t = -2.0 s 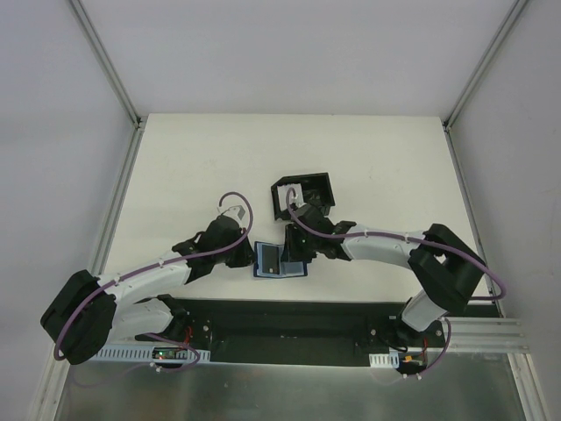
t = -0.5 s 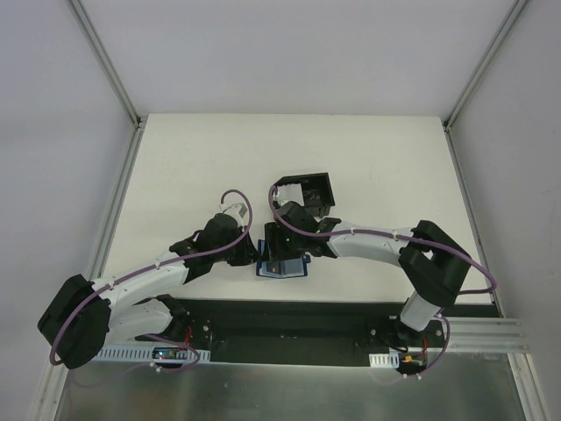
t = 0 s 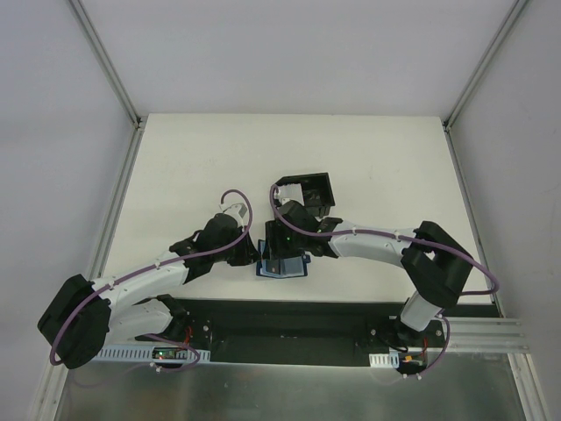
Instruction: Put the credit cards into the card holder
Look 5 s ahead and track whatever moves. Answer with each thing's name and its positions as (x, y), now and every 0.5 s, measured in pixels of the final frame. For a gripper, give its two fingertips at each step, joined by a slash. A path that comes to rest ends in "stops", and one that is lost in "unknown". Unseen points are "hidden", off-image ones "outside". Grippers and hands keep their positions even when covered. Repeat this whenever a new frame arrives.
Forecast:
black credit card with grey back: (273, 260) (273, 260) (273, 260) (275, 260) (278, 260) (282, 260) (289, 260) stops
robot's right gripper: (264, 256)/(276, 254) (267, 257)/(277, 255) (267, 257)/(278, 256) (265, 258)/(277, 256) (269, 257)/(280, 254) (276, 254)/(286, 252) (285, 253)/(292, 252) (301, 252)/(308, 251) (300, 204)/(317, 205) (293, 192)/(310, 194) (289, 196)/(305, 198)

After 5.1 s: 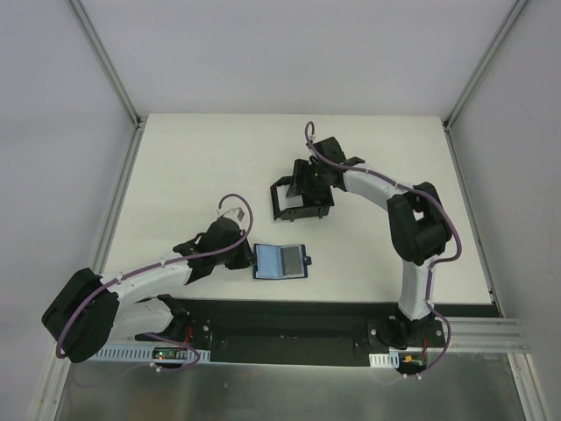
black credit card with grey back: hidden hidden (300, 192) (303, 186) (307, 185) (287, 256) (286, 259) stops
black card tray with white block: (302, 196) (300, 196) (297, 196) (293, 196) stops
robot's right gripper: (288, 195)/(303, 197) (291, 194)/(301, 195) (296, 192)/(298, 193) (303, 187)/(303, 187) (310, 185)/(310, 185) (289, 257)/(289, 257) stops

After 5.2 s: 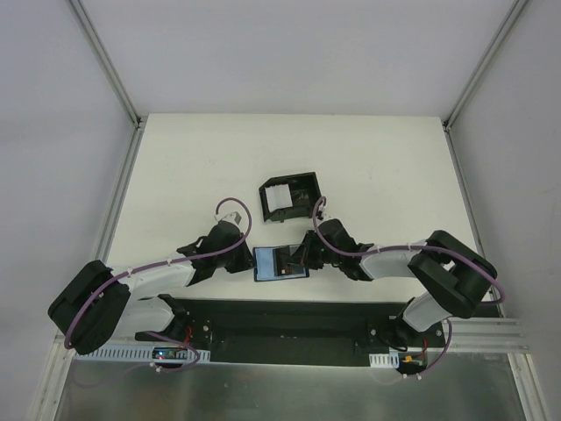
black credit card with grey back: (282, 261) (278, 262) (274, 262) stops
robot's right gripper: (288, 261)/(288, 261) (280, 262)/(280, 262) (278, 262)/(284, 264) (273, 261)/(279, 262) (274, 263)/(275, 263) (270, 263)/(275, 263) (270, 258)/(278, 258) (267, 260)/(276, 260) (268, 259)/(277, 259) (262, 257)/(274, 255) (263, 259)/(277, 256)

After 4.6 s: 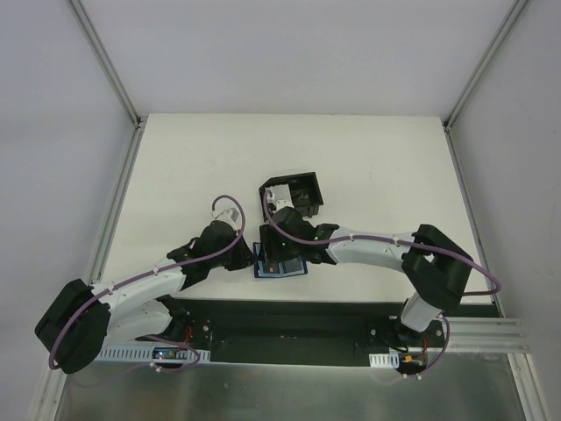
robot's right gripper: (260, 257)/(273, 253) (263, 260)/(277, 256) (261, 260)/(276, 256) (260, 261)/(277, 255) (261, 261)/(278, 254) (267, 260)/(283, 253) (271, 254)/(286, 248) (277, 257)/(292, 252) (261, 262)/(278, 256) stops

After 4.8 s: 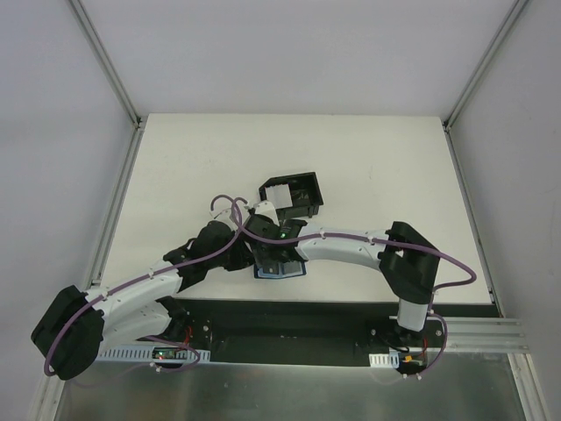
black credit card with grey back: (270, 261) (271, 261) (275, 260) (280, 259) (285, 259) stops
robot's right gripper: (263, 258)/(279, 252) (261, 259)/(277, 253) (266, 260)/(281, 254) (271, 256)/(286, 250) (283, 254)/(298, 250) (298, 255)/(313, 252) (295, 238)/(307, 237) (288, 257)/(300, 254) (305, 257)/(318, 254) (299, 263)/(312, 260) (302, 264)/(315, 261)

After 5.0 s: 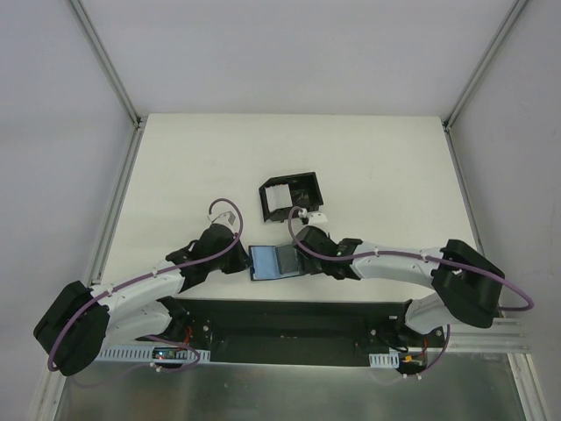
robot's right gripper: (301, 264)/(315, 261) (302, 264)/(315, 262) (301, 254)/(315, 255) (312, 251)/(325, 253) (320, 254)/(328, 255) (321, 256)/(329, 256) (303, 229)/(317, 228) (285, 202)/(303, 202) (281, 197)/(300, 198) (276, 197)/(294, 199) (280, 198)/(292, 199)

